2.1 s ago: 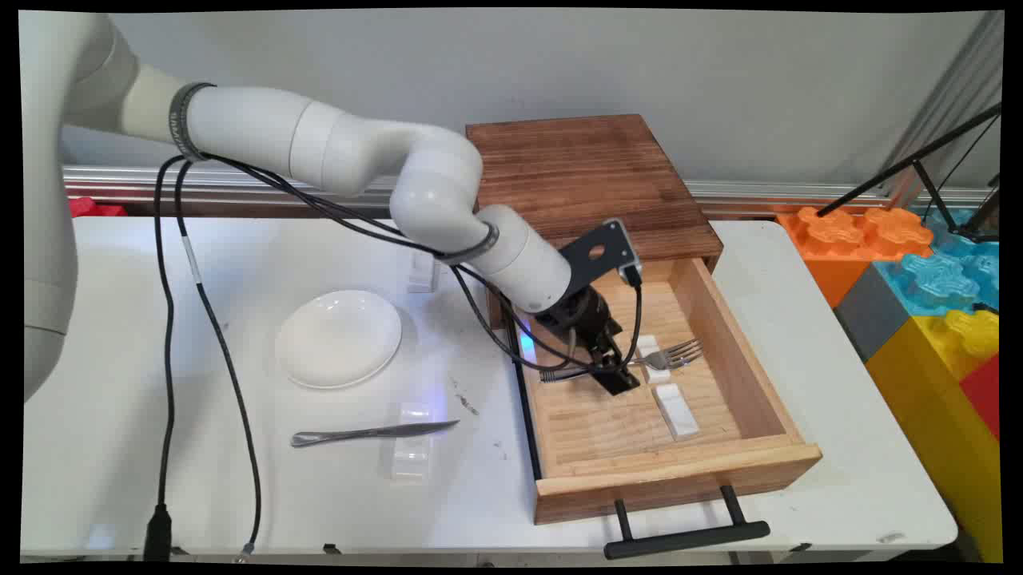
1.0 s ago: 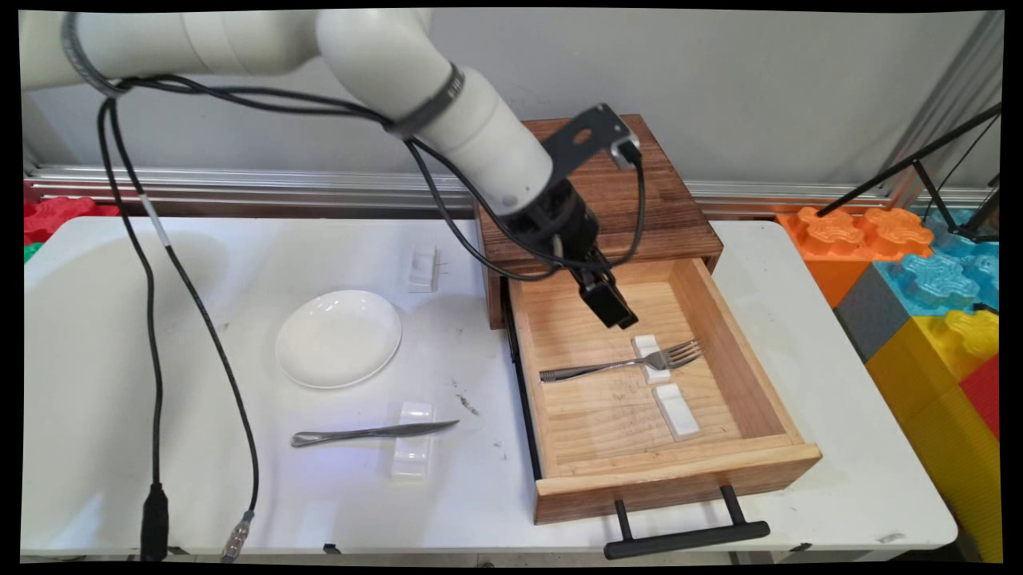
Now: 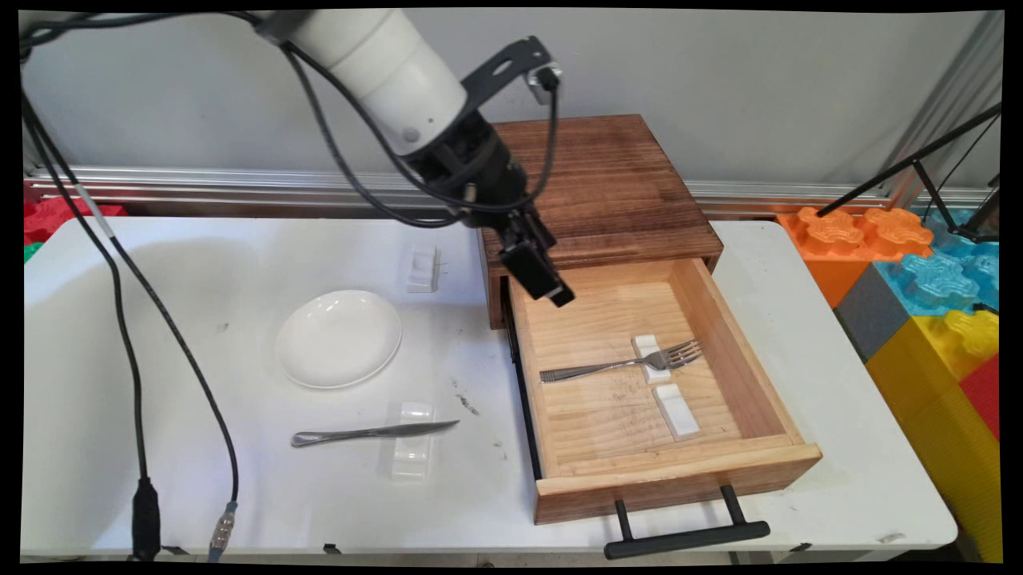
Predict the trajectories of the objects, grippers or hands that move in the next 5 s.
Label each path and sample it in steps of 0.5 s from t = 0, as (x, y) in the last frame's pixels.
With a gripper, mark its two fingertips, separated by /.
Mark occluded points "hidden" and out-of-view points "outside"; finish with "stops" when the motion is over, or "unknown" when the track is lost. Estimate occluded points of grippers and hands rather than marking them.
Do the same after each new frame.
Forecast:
black robot gripper: (569, 297)/(553, 243) (517, 318)/(508, 261) (446, 353)/(445, 293) (383, 389)/(391, 324) (346, 420)/(361, 353) (335, 441)/(352, 374) (339, 451)/(354, 385) (347, 458)/(359, 393) (355, 460)/(364, 397) (365, 449)/(370, 408) (376, 433)/(376, 422)

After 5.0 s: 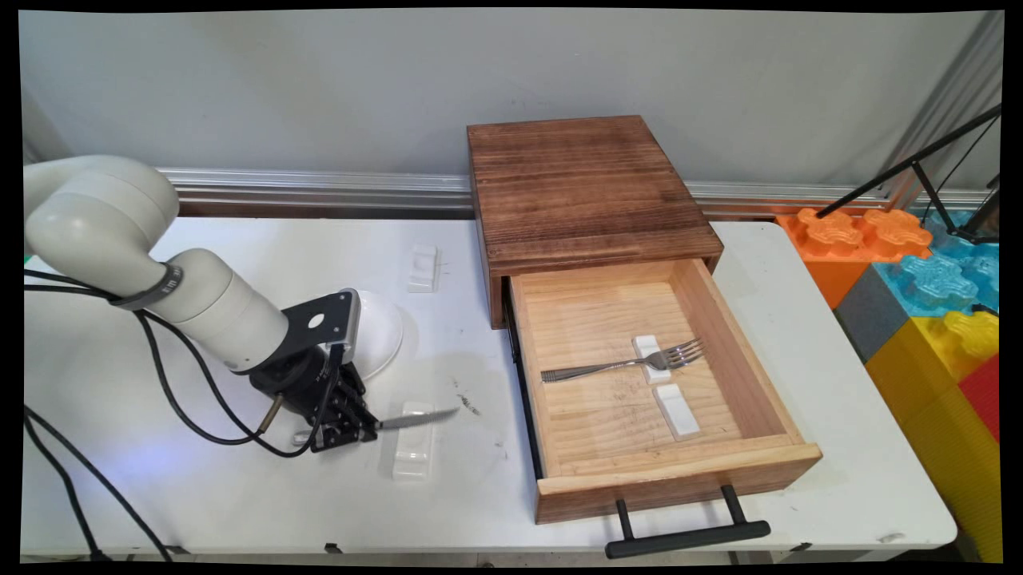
silver table knife: (376, 425) (372, 422) (371, 401) (380, 382) (405, 367) (454, 359) (504, 351) (551, 356) (599, 361) (644, 366) (646, 377)
black robot gripper: (376, 433)/(376, 422) (369, 431)/(371, 419) (369, 410)/(369, 398) (378, 393)/(377, 379) (403, 379)/(401, 364) (451, 371)/(448, 355) (499, 364)/(496, 347) (548, 369)/(545, 352) (597, 374)/(594, 358) (643, 379)/(640, 363) (644, 391)/(642, 375)

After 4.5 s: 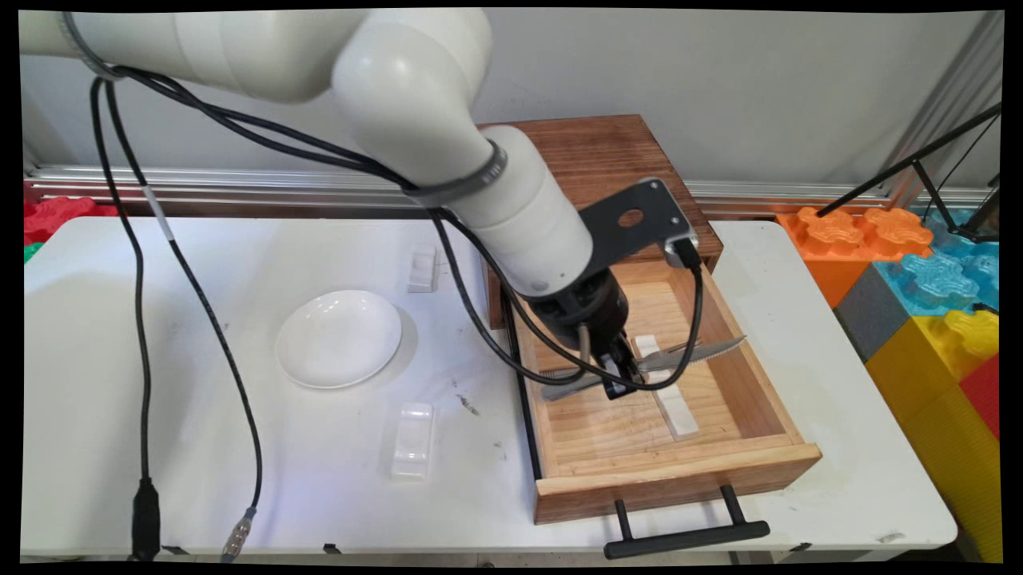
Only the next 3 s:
silver table knife: (644, 366) (646, 376) (647, 387) (644, 398) (641, 406) (637, 410) (633, 415)
black robot gripper: (643, 379)/(639, 363) (644, 391)/(642, 375) (645, 402)/(644, 386) (644, 412)/(642, 396) (641, 419)/(639, 403) (638, 423)/(636, 407) (639, 430)/(635, 407)

